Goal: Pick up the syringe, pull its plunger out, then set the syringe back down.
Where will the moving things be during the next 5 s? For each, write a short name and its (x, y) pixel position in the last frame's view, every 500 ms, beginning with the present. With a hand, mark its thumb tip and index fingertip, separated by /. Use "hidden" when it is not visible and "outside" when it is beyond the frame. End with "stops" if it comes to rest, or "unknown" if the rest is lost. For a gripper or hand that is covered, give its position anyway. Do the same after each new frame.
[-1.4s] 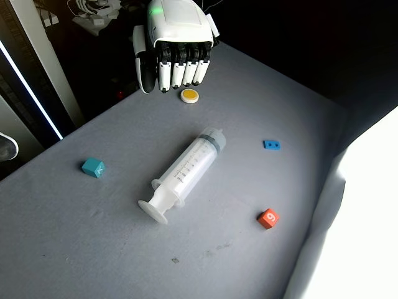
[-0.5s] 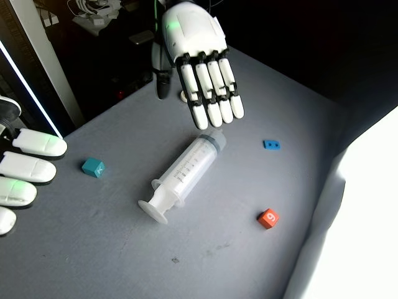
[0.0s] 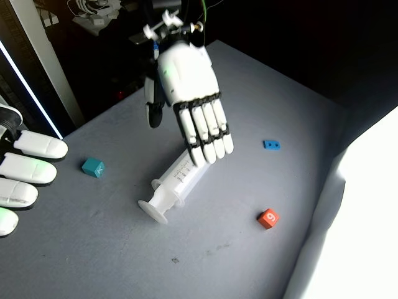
large clear plastic syringe: (183, 174) (183, 174) (183, 174) (182, 173) (177, 170) (171, 168) (170, 159) (170, 150) (170, 144) stops
left robot hand: (21, 118)/(67, 149) (22, 120)/(69, 151) (23, 123)/(70, 153) (24, 125)/(72, 153) (24, 126)/(72, 152) (24, 125)/(71, 151) (34, 134)/(87, 152) (48, 145)/(107, 154) (71, 152)/(134, 160) (110, 155)/(173, 173) (129, 156)/(188, 179)
right robot hand: (154, 127)/(200, 166) (158, 139)/(202, 177) (162, 151)/(203, 187) (167, 161)/(205, 194) (165, 163)/(198, 184) (158, 162)/(192, 179) (157, 152)/(192, 172) (157, 140)/(194, 163) (157, 132)/(195, 158) stops

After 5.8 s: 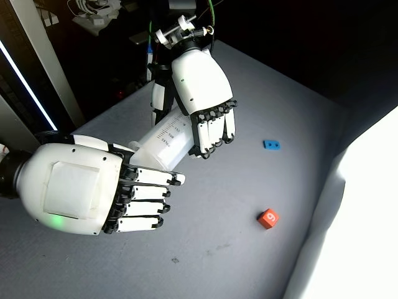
large clear plastic syringe: (167, 141) (146, 146) (127, 155) (108, 166) (115, 174) (141, 178) (140, 174) (146, 167) (148, 161) (152, 158) (154, 157)
left robot hand: (138, 156)/(183, 181) (108, 162)/(152, 186) (74, 175)/(119, 200) (40, 188)/(88, 218) (29, 189)/(74, 252) (33, 183)/(70, 298) (34, 154)/(76, 293) (35, 155)/(76, 290) stops
right robot hand: (155, 129)/(193, 156) (141, 127)/(176, 158) (134, 125)/(170, 159) (133, 124)/(169, 159) (143, 125)/(180, 156) (159, 128)/(198, 151) (160, 126)/(197, 150) (162, 126)/(196, 148) (161, 128)/(190, 148) (160, 130)/(189, 147) (160, 132)/(189, 147)

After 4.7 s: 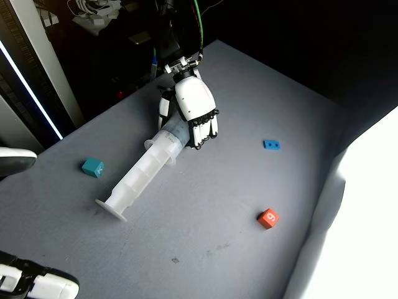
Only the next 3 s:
left robot hand: (36, 157)/(78, 287) (37, 157)/(78, 289) (36, 163)/(76, 290) (36, 164)/(80, 278) (36, 159)/(64, 241) (33, 164)/(27, 202) (28, 185)/(12, 211)
right robot hand: (160, 131)/(189, 146) (159, 132)/(189, 147) (150, 137)/(198, 161) (145, 132)/(200, 161) (139, 122)/(186, 143) (141, 112)/(165, 113) (150, 110)/(166, 110)

